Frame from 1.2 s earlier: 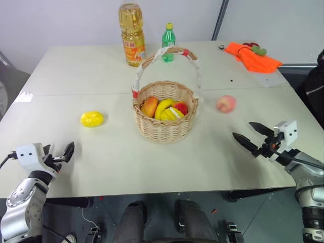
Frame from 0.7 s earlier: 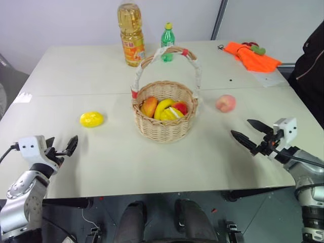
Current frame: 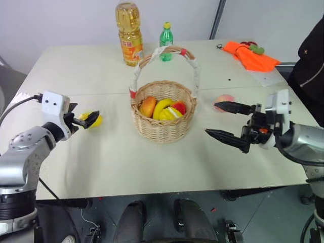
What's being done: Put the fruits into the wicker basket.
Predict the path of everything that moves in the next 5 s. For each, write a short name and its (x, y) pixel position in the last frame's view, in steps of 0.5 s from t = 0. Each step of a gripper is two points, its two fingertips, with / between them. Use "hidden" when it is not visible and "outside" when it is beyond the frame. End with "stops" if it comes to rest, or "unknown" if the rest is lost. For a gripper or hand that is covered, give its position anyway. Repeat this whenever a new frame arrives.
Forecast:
yellow lemon: (92, 119) (91, 119) (87, 121) (96, 104) (144, 97) (168, 102) (167, 104) stops
pink peach: (226, 104) (226, 104) (226, 104) (226, 104) (226, 104) (226, 104) (226, 104) (228, 102) (210, 97) (174, 101) (156, 105)
left gripper: (78, 104)/(99, 111) (89, 105)/(103, 116) (92, 112)/(99, 120) (99, 91)/(107, 102) (144, 79)/(156, 93) (166, 92)/(180, 109) (162, 107)/(176, 126) (158, 106)/(172, 125) (139, 105)/(153, 121) (127, 106)/(141, 122) (129, 105)/(142, 122)
right gripper: (205, 130)/(213, 104) (190, 135)/(197, 106) (191, 146)/(197, 117) (193, 141)/(200, 112) (195, 128)/(205, 103) (204, 113)/(217, 97) (215, 99)/(231, 94) (222, 97)/(233, 92) (207, 94)/(216, 84) (174, 96)/(187, 79) (173, 94)/(190, 79)

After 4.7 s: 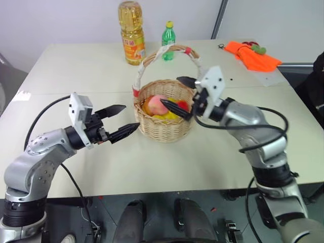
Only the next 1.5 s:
yellow lemon: (167, 104) (167, 104) (200, 95) (241, 90)
pink peach: (158, 105) (154, 106) (187, 95) (229, 86)
wicker basket with handle: (166, 103) (166, 103) (201, 91) (241, 85)
left gripper: (127, 106)/(140, 123) (130, 105)/(144, 122) (132, 103)/(146, 121) (136, 104)/(149, 121)
right gripper: (160, 99)/(176, 78) (181, 91)/(199, 79) (226, 88)/(235, 75) (268, 89)/(274, 76)

